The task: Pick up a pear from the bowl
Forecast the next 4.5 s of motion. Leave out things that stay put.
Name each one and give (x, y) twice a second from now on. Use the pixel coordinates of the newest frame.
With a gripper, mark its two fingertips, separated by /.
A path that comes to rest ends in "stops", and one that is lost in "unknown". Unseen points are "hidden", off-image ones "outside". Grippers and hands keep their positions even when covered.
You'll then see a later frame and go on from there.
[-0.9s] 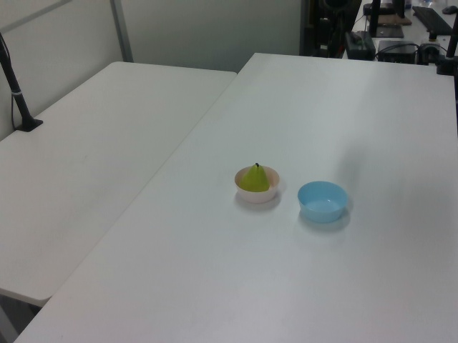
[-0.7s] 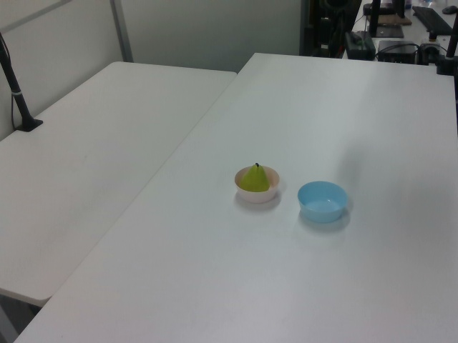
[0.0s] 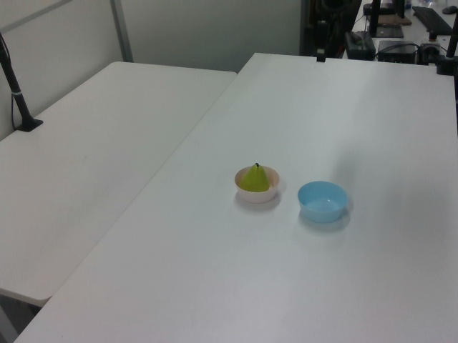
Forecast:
green pear: (255, 181) (255, 181) (255, 181) (255, 180) (252, 173) (262, 134) (279, 117) (286, 137) stops
black robot gripper: (321, 61)/(323, 49) (286, 126)/(290, 110) (261, 175)/(266, 155) (258, 183)/(262, 168) (255, 178)/(259, 166) (265, 139)/(269, 128) (281, 121)/(285, 111) (286, 140)/(290, 125) (290, 104)/(299, 87) (314, 63)/(321, 49)

